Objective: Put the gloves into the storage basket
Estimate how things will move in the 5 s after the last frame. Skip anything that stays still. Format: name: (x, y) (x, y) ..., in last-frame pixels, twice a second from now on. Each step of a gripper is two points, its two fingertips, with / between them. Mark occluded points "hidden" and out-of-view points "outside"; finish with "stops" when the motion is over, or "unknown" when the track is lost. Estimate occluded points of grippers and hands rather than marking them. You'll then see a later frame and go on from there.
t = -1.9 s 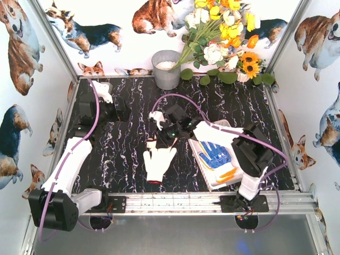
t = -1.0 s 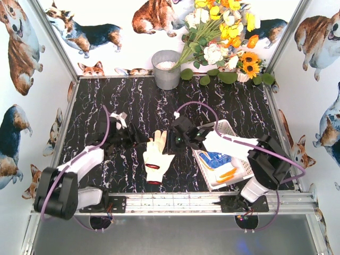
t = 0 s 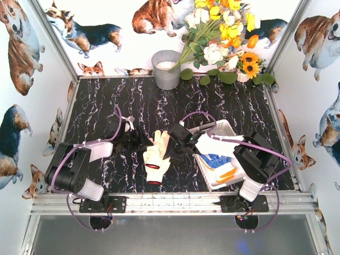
cream glove with red cuff: (156, 149) (156, 149) (157, 149) (156, 150) (154, 155) (154, 159) (154, 161) (155, 161) stops
robot's left gripper: (148, 148)/(153, 145) (151, 146)/(153, 145) (153, 146)/(153, 146) (151, 144)/(151, 144) (148, 150)/(148, 150) (146, 157)/(146, 157) (146, 160)/(146, 160) (146, 160)/(146, 160) (140, 158)/(148, 155) (148, 162)/(151, 161) (157, 164)/(159, 163)
robot's right gripper: (164, 159)/(169, 160) (162, 157)/(167, 158) (164, 157)/(164, 157) (161, 155)/(162, 155) (161, 162)/(161, 162) (162, 166)/(162, 166) (162, 168)/(163, 168) (163, 169)/(164, 169) (162, 167)/(172, 170) (161, 167)/(171, 171) (160, 168)/(169, 172)

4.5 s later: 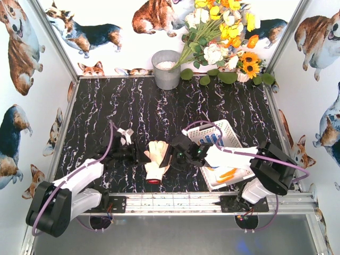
cream glove with red cuff: (156, 160) (157, 160) (158, 159) (159, 159) (160, 155) (161, 154) stops
cream glove with red cuff: (157, 162) (158, 162) (159, 161) (159, 160) (161, 157) (162, 156) stops
robot's left gripper: (148, 162)/(151, 161) (157, 164)/(159, 164) (156, 166)/(158, 165) (153, 157)/(157, 157) (152, 153)/(163, 159) (160, 163)/(170, 176) (164, 166)/(169, 174) (166, 169)/(166, 169) (168, 168)/(168, 168) stops
robot's right gripper: (161, 167)/(170, 171) (160, 168)/(169, 172) (161, 168)/(167, 171) (164, 165)/(164, 165) (164, 157)/(164, 157) (167, 156)/(167, 156) (168, 156)/(168, 156) (167, 153)/(168, 154) (166, 149)/(173, 155) (169, 153)/(177, 158) (165, 157)/(173, 162)

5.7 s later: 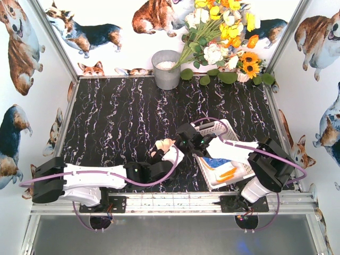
cream glove with red cuff: (163, 154) (163, 154) hidden hidden hidden (213, 136) (214, 138) (216, 142) (217, 144) stops
cream glove with red cuff: (164, 155) (163, 155) hidden hidden hidden (213, 138) (214, 140) (216, 144) (217, 146) stops
robot's left gripper: (163, 163)/(173, 173) (163, 160)/(163, 161) (164, 141)/(165, 141) (180, 131)/(180, 131) (199, 129)/(199, 129) (209, 143)/(209, 143) (212, 151)/(212, 151) (213, 156)/(214, 156) (216, 160)/(216, 160) (219, 160)/(219, 160) (220, 156)/(225, 162)
robot's right gripper: (165, 156)/(165, 157) (164, 155)/(164, 155) (164, 136)/(165, 137) (178, 127)/(178, 128) (196, 126)/(196, 126) (205, 141)/(206, 141) (209, 147)/(209, 148) (210, 152)/(211, 152) (213, 152)/(219, 154) (216, 151)/(223, 154) (219, 150)/(228, 153)

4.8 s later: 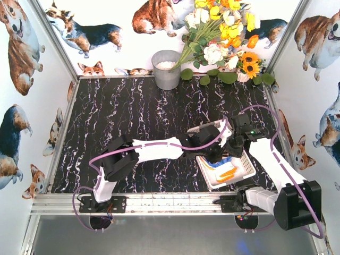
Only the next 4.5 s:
cream glove with red cuff: (218, 146) (216, 149) (216, 149) (215, 150) (215, 150) (215, 150) (215, 150) (212, 152) (208, 153) (207, 154)
cream glove with red cuff: (218, 147) (216, 151) (215, 151) (214, 151) (214, 151) (214, 151) (214, 151) (211, 153) (207, 154) (206, 155)
white storage basket: (221, 154) (221, 154) (221, 154) (221, 154) (221, 154) (221, 154) (221, 154) (217, 156) (214, 157) (212, 158)
blue dotted gloves with orange cuffs: (216, 157) (216, 157) (216, 157) (216, 157) (216, 157) (216, 157) (216, 157) (213, 159) (210, 160) (209, 161)
robot's left gripper: (221, 158)/(222, 160) (219, 152)/(226, 162) (195, 140)/(203, 148) (180, 135)/(190, 141) (175, 135)/(185, 141) (164, 128)/(179, 134) (134, 111)/(151, 112) (96, 129)/(113, 125) (99, 126)/(116, 124) (97, 124)/(114, 121)
robot's right gripper: (219, 151)/(227, 154) (219, 148)/(229, 152) (224, 148)/(231, 151) (226, 162)/(228, 163) (225, 165)/(229, 166) (223, 154)/(232, 157) (232, 122)/(248, 128) (239, 130)/(255, 136) (223, 127)/(240, 128) (224, 124)/(241, 125)

